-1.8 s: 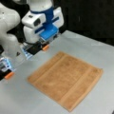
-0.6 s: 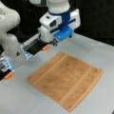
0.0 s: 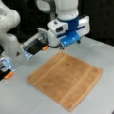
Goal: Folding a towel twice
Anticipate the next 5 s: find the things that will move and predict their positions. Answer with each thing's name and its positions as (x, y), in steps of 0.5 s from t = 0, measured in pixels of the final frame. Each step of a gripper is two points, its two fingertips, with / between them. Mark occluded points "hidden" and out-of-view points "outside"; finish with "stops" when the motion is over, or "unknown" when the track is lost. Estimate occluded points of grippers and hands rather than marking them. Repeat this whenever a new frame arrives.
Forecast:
gripper: (63, 49)/(78, 43) (72, 50)/(87, 45) (76, 54)/(91, 50) (82, 57)/(96, 53) (86, 58)/(100, 55) (92, 62)/(106, 57) (96, 64)/(110, 60) (95, 65)/(110, 62) (95, 66)/(109, 64) (94, 68)/(108, 66) (94, 70)/(107, 68)

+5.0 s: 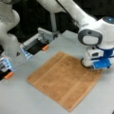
tan towel: (66, 79) (66, 79) (66, 79) (66, 79) (66, 79) (66, 79) (65, 79) (65, 79) (65, 78) (64, 78) (61, 77)
gripper: (94, 70)/(107, 68) (93, 71)/(106, 69) (93, 71)/(106, 69) (92, 72)/(106, 70) (92, 73)/(106, 71) (95, 73)/(104, 71) (99, 72)/(100, 72) (97, 67)/(98, 67) (94, 61)/(95, 61) (90, 58)/(90, 58) (79, 56)/(80, 56)

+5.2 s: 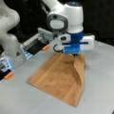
tan towel: (60, 77) (58, 76) (57, 74) (56, 73) (55, 72) (54, 71) (53, 70) (53, 69) (53, 68) (53, 69) (54, 69)
gripper: (75, 56)/(76, 56) (70, 53)/(71, 53) (69, 50)/(69, 50) (67, 48)/(67, 48) (64, 47)/(65, 47) (61, 45)/(62, 45) (57, 42)/(58, 42) (55, 41)/(55, 41) (55, 43)/(55, 43) (54, 43)/(56, 43) (50, 43)/(59, 44)

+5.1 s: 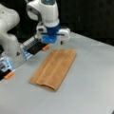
gripper: (49, 43)/(60, 44) (49, 40)/(61, 40) (53, 40)/(66, 39) (57, 40)/(69, 39) (57, 43)/(70, 41) (61, 43)/(73, 40) (66, 44)/(78, 41) (68, 48)/(80, 45) (68, 49)/(80, 47) (68, 51)/(79, 49) (68, 53)/(79, 51)

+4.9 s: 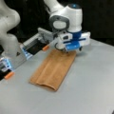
tan towel: (54, 69) (54, 69) (54, 69) (54, 69) (54, 69) (54, 69) (54, 69) (54, 69) (54, 69) (53, 70) (51, 74)
gripper: (68, 53)/(79, 50) (67, 53)/(79, 51) (67, 53)/(78, 51) (67, 55)/(78, 53) (67, 56)/(78, 54) (66, 56)/(78, 54) (67, 56)/(76, 55) (71, 55)/(72, 55) (70, 52)/(72, 52) (68, 51)/(69, 50) (57, 51)/(58, 51)

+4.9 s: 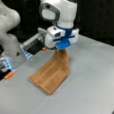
tan towel: (51, 73) (50, 76) (49, 77) (49, 78) (48, 79) (48, 80) (48, 80) stops
gripper: (59, 51)/(61, 50) (51, 54)/(52, 53) (46, 61)/(47, 60) (47, 66)/(48, 65) (49, 71)/(50, 70) (47, 77)/(47, 76) (46, 83)/(47, 82) (47, 87)/(48, 86) (47, 88)/(48, 86) (42, 93)/(49, 83) (33, 92)/(43, 80)

